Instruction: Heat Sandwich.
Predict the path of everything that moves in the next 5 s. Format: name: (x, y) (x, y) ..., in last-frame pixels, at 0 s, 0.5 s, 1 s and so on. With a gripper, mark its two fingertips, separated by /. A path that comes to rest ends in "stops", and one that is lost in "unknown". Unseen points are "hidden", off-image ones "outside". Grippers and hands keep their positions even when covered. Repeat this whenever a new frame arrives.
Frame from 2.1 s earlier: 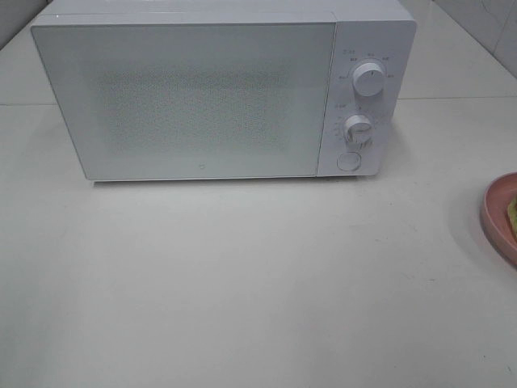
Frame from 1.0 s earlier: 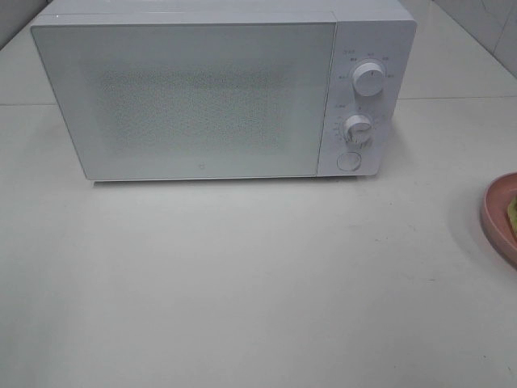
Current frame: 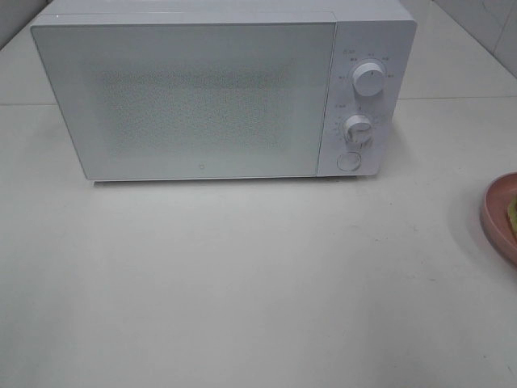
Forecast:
black robot gripper: outside outside (463, 99)/(469, 94) (431, 130)/(437, 125) (385, 165)/(391, 162) (367, 189)/(373, 186) (363, 196)/(369, 193) (376, 184)/(380, 180) (382, 190)/(385, 185) (379, 198)/(380, 193) (365, 175)/(367, 170)

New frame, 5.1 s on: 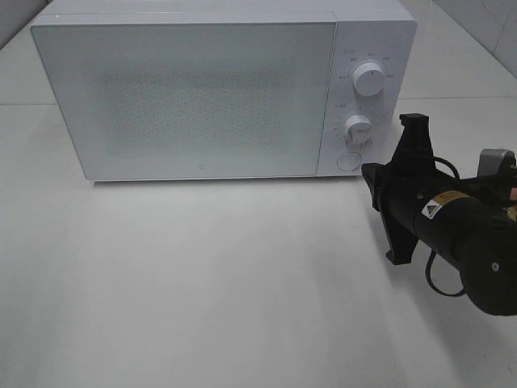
white microwave door: (192, 101) (192, 101) (192, 101) (192, 101) (192, 103) (184, 121) (147, 164) (121, 182) stops
black robot gripper: (363, 171)/(364, 165) (355, 168)/(357, 163) (348, 166)/(349, 161) (341, 164)/(343, 159) (340, 163)/(342, 158) (340, 162)/(342, 158) (340, 162)/(342, 158) (340, 162)/(342, 158) (342, 162)/(343, 157) (349, 166)/(351, 161) (357, 185)/(359, 181)

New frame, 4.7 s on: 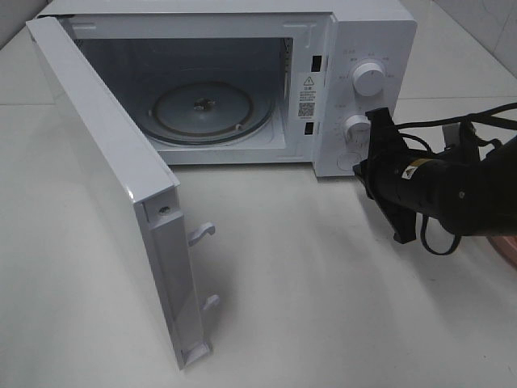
black robot gripper: (354, 171)/(355, 166) (359, 195)/(362, 191) (397, 216)/(411, 208) (434, 237)/(460, 225) (467, 235)/(501, 220) (470, 229)/(505, 212) (464, 242)/(499, 221) (460, 259)/(502, 231) (486, 255)/(501, 242) (496, 253)/(504, 244) (501, 253)/(508, 244)

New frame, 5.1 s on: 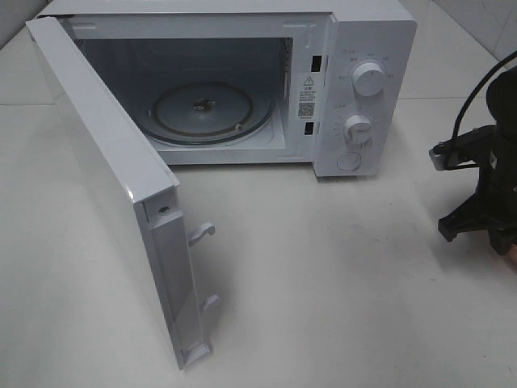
pink plate with sandwich: (515, 216) hidden hidden hidden (490, 222) (472, 230) (459, 231) (426, 228) (388, 221) (356, 216) (321, 211)
black robot gripper: (501, 253)/(508, 244) (508, 251)/(514, 243) (510, 265)/(515, 257) (505, 263)/(510, 254) (495, 262)/(499, 251) (480, 258)/(482, 245) (474, 241)/(475, 227) (454, 209)/(455, 191) (422, 191)/(423, 172) (388, 188)/(387, 171) (354, 185)/(350, 170)

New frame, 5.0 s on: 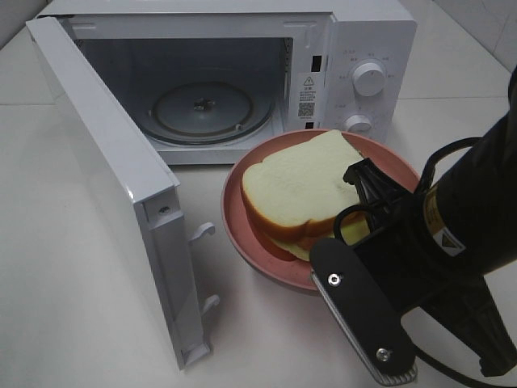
pink plate with sandwich: (321, 211) (313, 214) (309, 210) (286, 197) (253, 180) (228, 162) (212, 149) (198, 138) (195, 128) (191, 119) (190, 111)
black robot gripper: (354, 185)/(350, 170) (351, 185)/(345, 171) (355, 179)/(349, 166) (330, 166)/(325, 152) (297, 149)/(292, 136) (266, 130)/(262, 118) (242, 118)/(238, 106) (219, 108)/(215, 95) (213, 98)/(209, 86) (208, 90)/(204, 78) (204, 82)/(200, 70)

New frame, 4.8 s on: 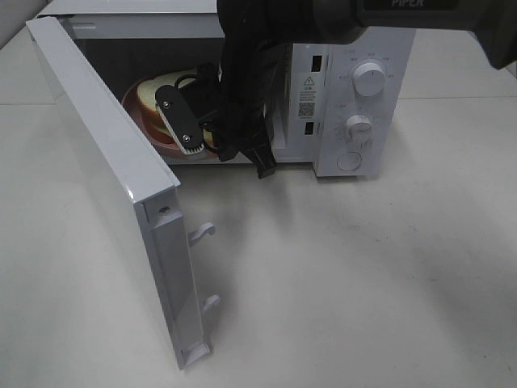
pink plate with sandwich: (189, 113) (193, 107) (198, 103) (205, 103) stops
black robot gripper: (204, 84)/(200, 72) (204, 80)/(200, 68) (206, 77)/(203, 65) (211, 80)/(209, 65) (219, 95)/(219, 63) (234, 123)/(235, 59) (250, 151)/(251, 55) (272, 176)/(276, 58) (303, 196)/(314, 72) (334, 216)/(352, 85) (374, 241)/(399, 107)

